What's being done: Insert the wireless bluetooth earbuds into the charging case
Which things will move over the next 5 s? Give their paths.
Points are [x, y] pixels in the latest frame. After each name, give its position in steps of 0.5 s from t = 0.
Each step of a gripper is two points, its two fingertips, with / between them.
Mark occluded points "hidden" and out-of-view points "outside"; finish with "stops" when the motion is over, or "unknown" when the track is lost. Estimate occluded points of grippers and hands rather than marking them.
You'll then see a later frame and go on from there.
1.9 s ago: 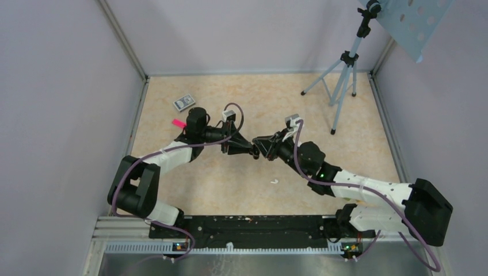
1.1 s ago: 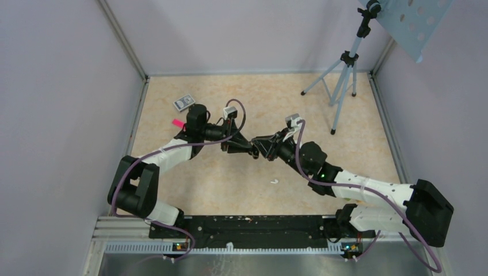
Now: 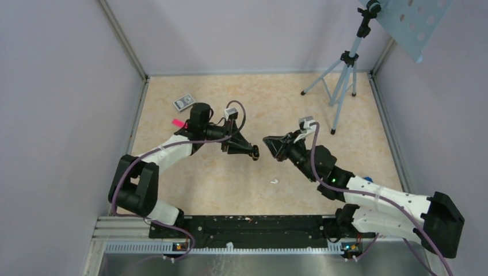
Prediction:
black charging case: [255, 152] [250, 161] [247, 167] [246, 166] [245, 166] [245, 166] [245, 166] [245, 166] [245, 166] [245, 164] [249, 161]
black earbud: [264, 140] hidden [266, 154] [266, 154] [266, 154] [266, 154] [266, 154] [266, 154] [265, 153] [272, 147] [261, 147]
robot's left gripper: [251, 151]/[252, 148] [246, 163]/[248, 160] [245, 166]/[247, 163] [243, 165]/[245, 163] [243, 165]/[245, 162] [242, 165]/[244, 163] [242, 165]/[244, 163] [242, 166]/[244, 163] [242, 166]/[244, 163] [242, 166]/[244, 163] [245, 160]/[247, 158]
robot's right gripper: [265, 137]/[267, 137] [275, 164]/[278, 164] [272, 156]/[282, 159] [268, 147]/[276, 147] [267, 152]/[273, 155] [266, 153]/[271, 157] [266, 152]/[269, 156] [266, 152]/[268, 155] [267, 152]/[267, 153] [274, 148]/[275, 149] [266, 145]/[267, 145]

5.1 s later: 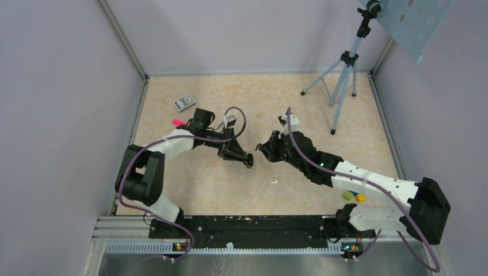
black earbud: [258, 147] [255, 148] [254, 147] [254, 150] [255, 152] hidden hidden hidden [291, 174] stops
robot's right gripper: [260, 146]/[261, 146] [255, 149]/[256, 149] [255, 147]/[256, 146] [255, 149]/[256, 149] [256, 153]/[257, 153] [255, 158]/[255, 158] [267, 158]/[269, 157] [286, 170]/[298, 170] [286, 169]/[294, 168] stops

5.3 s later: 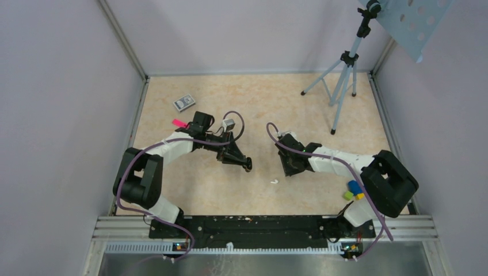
black charging case: [249, 164] [249, 165] [249, 164] [252, 164] [254, 159] [255, 154] stops
black earbud: [291, 174] [289, 174] [289, 174] hidden [255, 141] [254, 140] [254, 140] [253, 142] [253, 143] hidden hidden
robot's left gripper: [245, 163]/[247, 160] [246, 163]/[247, 161] [246, 163]/[248, 161] [248, 162]/[250, 160] [251, 158]/[252, 156] [252, 152]/[252, 150] stops
robot's right gripper: [287, 171]/[291, 170] [286, 170]/[290, 169] [287, 170]/[289, 169] [286, 160]/[288, 160] [259, 140]/[261, 139] [255, 136]/[258, 135] [254, 136]/[256, 135] [254, 139]/[256, 138] [253, 140]/[255, 139] [253, 141]/[256, 141] [252, 143]/[259, 141]

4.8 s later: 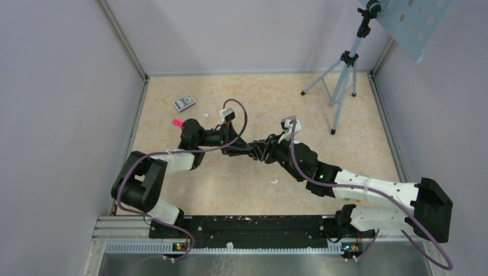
black earbud: hidden hidden [262, 142] [255, 143] [252, 143] [253, 145] [254, 145] [256, 144] [254, 145] hidden hidden
robot's right gripper: [252, 143]/[258, 141] [253, 140]/[262, 137] [263, 139]/[267, 139] [256, 140]/[260, 139] [250, 143]/[255, 142] [252, 143]/[256, 142] [255, 143]/[259, 142] [257, 142]/[261, 141] [254, 142]/[258, 142] [253, 140]/[257, 139] [248, 142]/[252, 141]

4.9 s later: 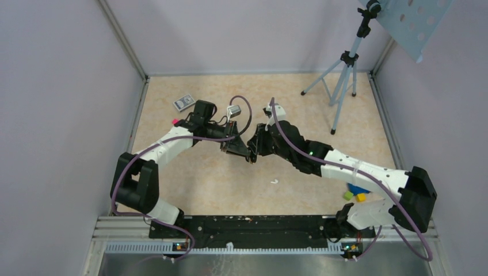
robot's right gripper: [248, 142]/[252, 141] [255, 141]/[259, 141] [257, 142]/[260, 142] [259, 143]/[262, 143] [261, 146]/[264, 145] [262, 143]/[266, 143] [261, 141]/[266, 141] [257, 140]/[262, 139] [256, 141]/[261, 140] [258, 142]/[261, 142] [259, 148]/[263, 147]

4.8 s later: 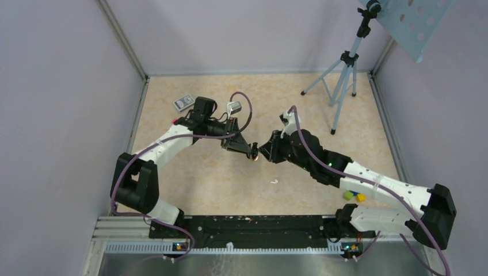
black charging case: [254, 152] [254, 153] [255, 153] [255, 154] [255, 154] [255, 154] [256, 155] [259, 160] [262, 165] stops
robot's left gripper: [250, 152]/[251, 150] [251, 153]/[252, 151] [252, 153]/[252, 152] [252, 153]/[253, 152] [252, 153]/[253, 152] [252, 153]/[253, 152] [252, 153]/[253, 152] [254, 157]/[255, 156] [259, 167]/[260, 166] stops
robot's right gripper: [259, 148]/[262, 147] [257, 141]/[267, 136] [255, 144]/[263, 138] [254, 147]/[260, 141] [255, 145]/[259, 141] [255, 142]/[256, 141] [255, 143]/[257, 141] [269, 154]/[271, 148] [271, 159]/[273, 152] [267, 165]/[268, 155] [265, 164]/[266, 154]

